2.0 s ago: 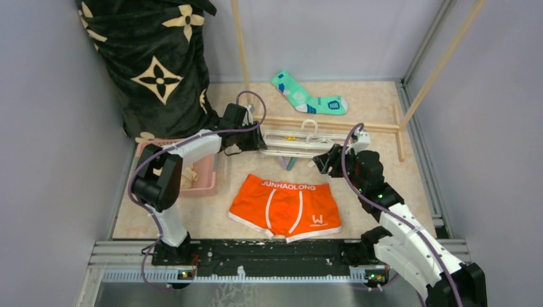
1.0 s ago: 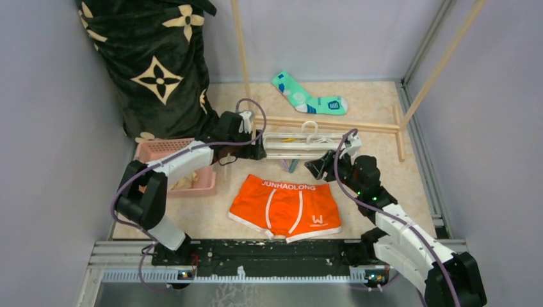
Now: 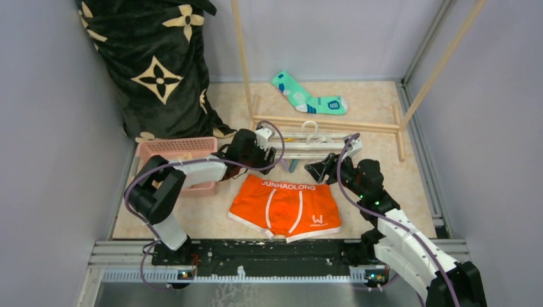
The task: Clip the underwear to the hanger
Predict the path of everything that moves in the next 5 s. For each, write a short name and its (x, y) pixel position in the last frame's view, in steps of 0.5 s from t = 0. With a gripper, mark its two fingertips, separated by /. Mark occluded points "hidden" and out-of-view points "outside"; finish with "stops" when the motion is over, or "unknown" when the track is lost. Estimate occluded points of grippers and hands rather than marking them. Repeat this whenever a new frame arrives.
white clip hanger: (307, 146) (309, 144) (311, 143) (311, 142) (311, 142) (311, 142) (311, 142) (313, 144) (317, 148) stops
robot's left gripper: (261, 156)/(274, 164) (262, 150)/(270, 154) (273, 150)/(279, 154) (258, 133)/(270, 136) (261, 143)/(271, 140) (262, 144)/(271, 140) (265, 140)/(272, 137) (269, 142)/(273, 139) (272, 146)/(274, 145) (277, 147)/(280, 146) (276, 148)/(279, 147)
robot's right gripper: (306, 165)/(315, 163) (306, 165)/(315, 163) (306, 166)/(315, 164) (308, 165)/(317, 164) (308, 165)/(317, 164) (308, 164)/(317, 164) (308, 164)/(317, 164) (308, 164)/(317, 164) (308, 164)/(317, 162) (308, 180)/(316, 179) (321, 180)/(331, 186)

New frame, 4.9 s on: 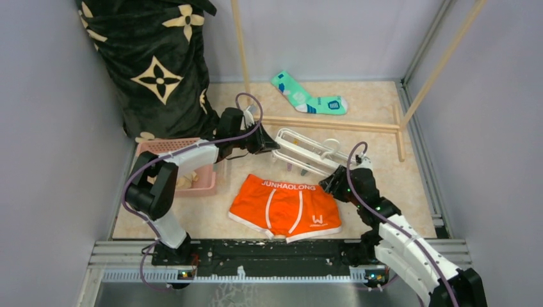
white clip hanger: (316, 153) (318, 146) (321, 145) (324, 145) (326, 145) stops
robot's left gripper: (276, 148)/(279, 147) (279, 151)/(282, 150) (283, 156)/(286, 155) (285, 155)/(288, 153) (287, 155)/(290, 154) (287, 154)/(291, 152) (288, 153)/(291, 152) (288, 153)/(292, 152) (291, 151)/(295, 150) (295, 149)/(298, 147) (298, 153)/(301, 152)
robot's right gripper: (320, 183)/(330, 187) (326, 161)/(338, 165) (327, 151)/(340, 152) (298, 181)/(309, 176) (291, 170)/(302, 165) (284, 168)/(294, 162) (284, 173)/(295, 166) (286, 173)/(297, 163) (286, 167)/(298, 157) (288, 164)/(299, 154) (295, 158)/(297, 156)

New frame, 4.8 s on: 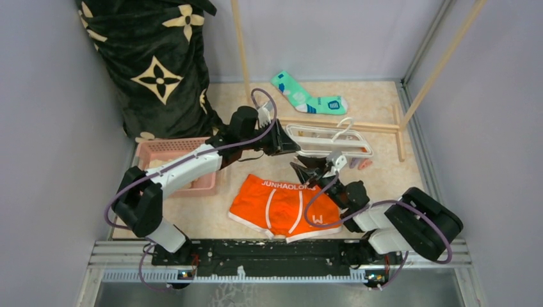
white clip hanger: (328, 143) (330, 144) (331, 145) (333, 148) (334, 149) (333, 151) (333, 151) (333, 152) (333, 154) (334, 151) (335, 144)
robot's left gripper: (297, 150)/(300, 149) (297, 156)/(300, 154) (295, 157)/(299, 156) (293, 151)/(297, 151) (269, 154)/(278, 152) (253, 157)/(263, 154) (249, 160)/(261, 157) (245, 159)/(259, 157) (245, 156)/(258, 154) (243, 130)/(258, 136) (260, 145)/(265, 162)
robot's right gripper: (292, 161)/(298, 155) (302, 161)/(305, 159) (304, 153)/(315, 145) (300, 163)/(308, 151) (301, 170)/(306, 155) (306, 175)/(306, 160) (309, 174)/(307, 161) (305, 175)/(303, 163) (302, 172)/(302, 168) (302, 166)/(301, 162) (306, 159)/(306, 154)

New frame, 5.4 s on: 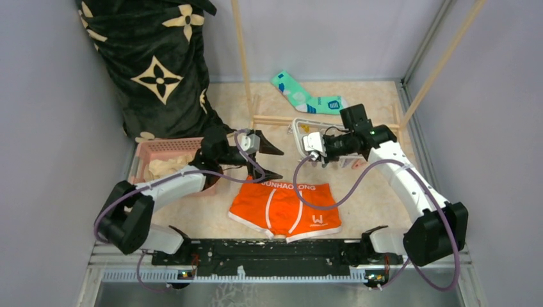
robot's left gripper: (283, 154)/(282, 175) (300, 152)/(296, 172) (303, 152)/(299, 171) (306, 156)/(301, 174) (306, 157)/(302, 171) (306, 158)/(302, 172) (306, 162)/(303, 171) (306, 163)/(304, 168) (306, 161)/(305, 165) (304, 151)/(304, 154) (293, 139)/(294, 141)
robot's right gripper: (308, 158)/(307, 154) (309, 161)/(308, 157) (308, 162)/(308, 158) (308, 163)/(307, 158) (308, 162)/(307, 158) (308, 162)/(307, 157) (308, 162)/(307, 157) (308, 162)/(307, 157) (307, 164)/(306, 152) (302, 164)/(304, 144) (307, 158)/(319, 151)

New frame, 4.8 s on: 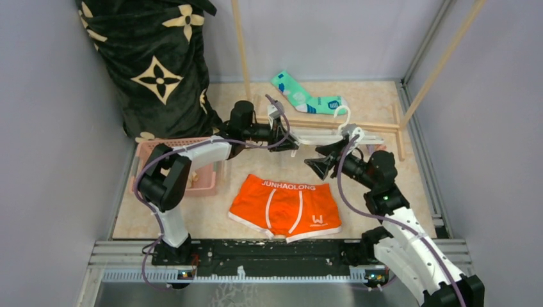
white clip hanger: (338, 138) (330, 136) (321, 136) (316, 134) (316, 134) (316, 134) (316, 135) (315, 135) (314, 135) (311, 134) (307, 132)
robot's left gripper: (297, 144)/(298, 146) (286, 139)/(287, 140) (274, 132)/(275, 134) (268, 133)/(269, 134) (267, 133)/(268, 134) (268, 136)/(269, 136) (269, 135)/(270, 136) (267, 136)/(269, 136) (266, 137)/(268, 138) (265, 137)/(267, 137) (258, 132)/(260, 132)
robot's right gripper: (305, 159)/(315, 148) (305, 159)/(317, 156) (275, 176)/(286, 170) (264, 179)/(272, 170) (265, 184)/(271, 174) (268, 190)/(271, 183) (271, 186)/(271, 186) (270, 184)/(270, 184) (267, 207)/(267, 206) (274, 184)/(281, 175) (251, 183)/(257, 172)

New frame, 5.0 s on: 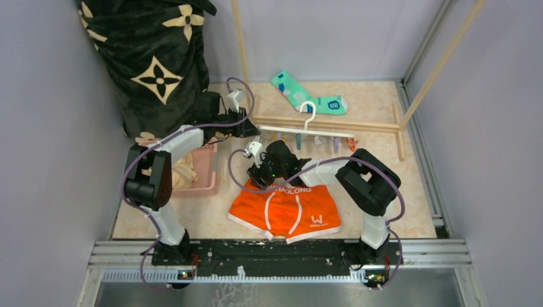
robot's right gripper: (251, 183)/(257, 172) (250, 181)/(254, 170) (254, 179)/(254, 177) (249, 178)/(249, 178) (249, 214)/(249, 207) (260, 182)/(265, 169) (257, 193)/(258, 176) (257, 190)/(257, 179) (252, 184)/(252, 181) (249, 187)/(249, 186) (246, 208)/(246, 208)

